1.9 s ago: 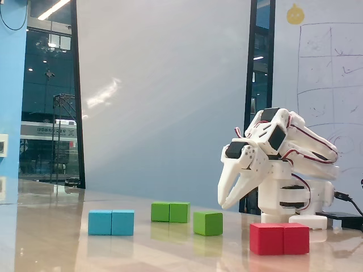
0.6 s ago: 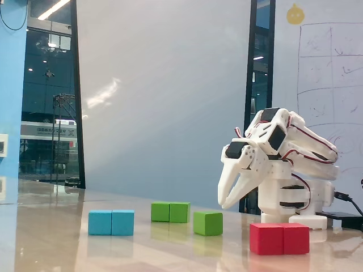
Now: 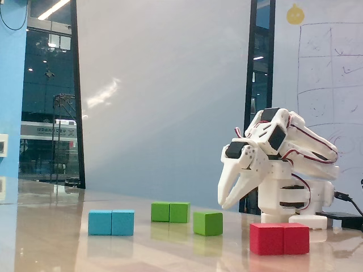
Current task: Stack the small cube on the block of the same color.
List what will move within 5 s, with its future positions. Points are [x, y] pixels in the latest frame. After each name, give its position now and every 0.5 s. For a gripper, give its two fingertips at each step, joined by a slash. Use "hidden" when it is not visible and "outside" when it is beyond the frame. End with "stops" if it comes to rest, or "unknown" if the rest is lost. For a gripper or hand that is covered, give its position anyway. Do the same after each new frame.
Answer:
gripper: [223, 207]/[223, 207] [223, 207]/[223, 207] [223, 207]/[223, 207] [221, 197]/[221, 197] [218, 166]/[218, 166] [197, 158]/[197, 158] [202, 195]/[202, 195] [207, 206]/[207, 206] [222, 205]/[203, 210] [227, 209]/[198, 220] [225, 222]/[196, 235]

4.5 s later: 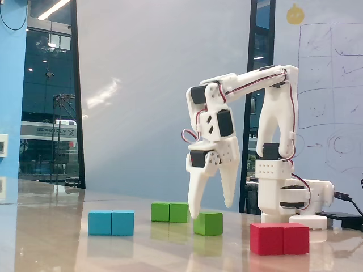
small green cube: [208, 223] [210, 222] [212, 220] [202, 212] [184, 200] [166, 187] [161, 188] [162, 192] stops
gripper: [227, 209]/[198, 220] [225, 222]/[196, 235] [224, 224]/[210, 230] [204, 210]/[189, 213] [162, 173]/[145, 171] [164, 182]/[149, 182] [170, 192]/[155, 194] [171, 196]/[156, 198] [173, 195]/[148, 199] [172, 194]/[142, 198] [176, 179]/[143, 179]

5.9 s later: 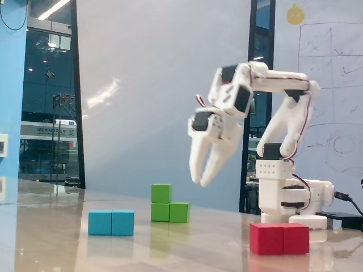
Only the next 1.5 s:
gripper: [201, 185]/[198, 183] [224, 207]/[224, 207] stops

